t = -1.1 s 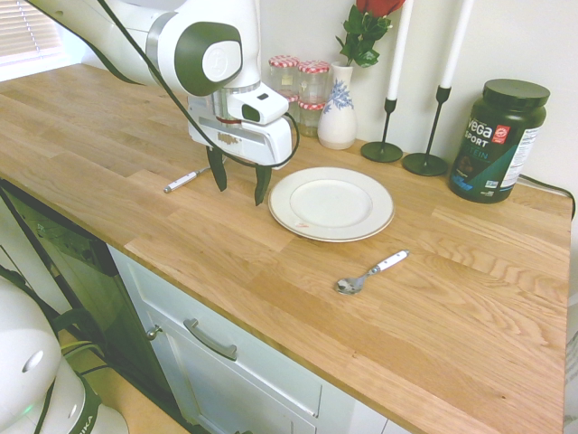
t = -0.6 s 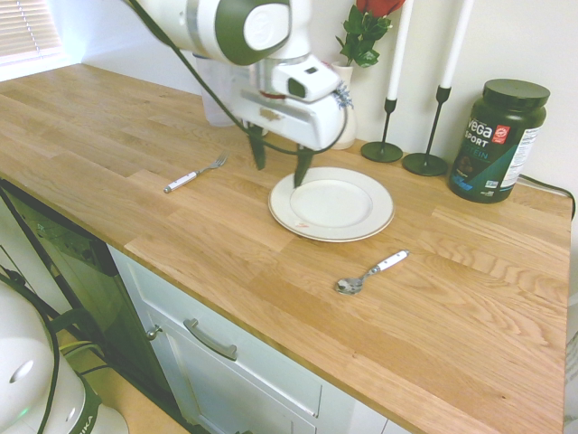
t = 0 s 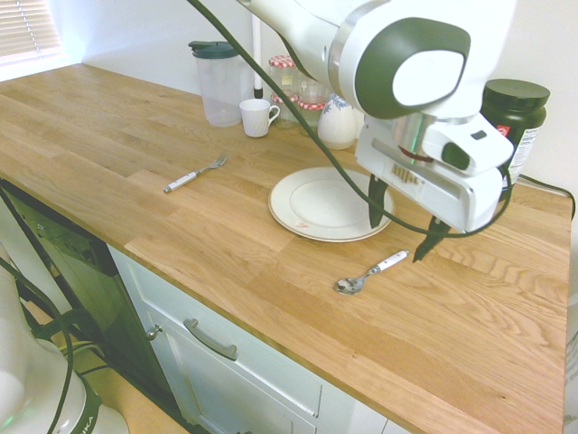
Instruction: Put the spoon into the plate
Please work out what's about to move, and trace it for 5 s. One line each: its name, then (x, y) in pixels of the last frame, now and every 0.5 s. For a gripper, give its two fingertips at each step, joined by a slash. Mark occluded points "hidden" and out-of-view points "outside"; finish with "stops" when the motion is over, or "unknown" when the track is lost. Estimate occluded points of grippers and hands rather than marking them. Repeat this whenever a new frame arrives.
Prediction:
white-handled metal spoon: (371, 272) (371, 272) (371, 272) (372, 269) (379, 256) (385, 242) (384, 224) (345, 184) (325, 197) (318, 205) (315, 208)
gripper: (412, 248)/(375, 218) (415, 279)/(376, 250) (402, 273)/(366, 245) (401, 261)/(377, 244) (397, 254)/(386, 246) (393, 250)/(392, 249) (421, 200)/(420, 199) (371, 160)/(369, 159) (351, 180)/(349, 179) (343, 187)/(341, 186) (340, 191)/(339, 191)

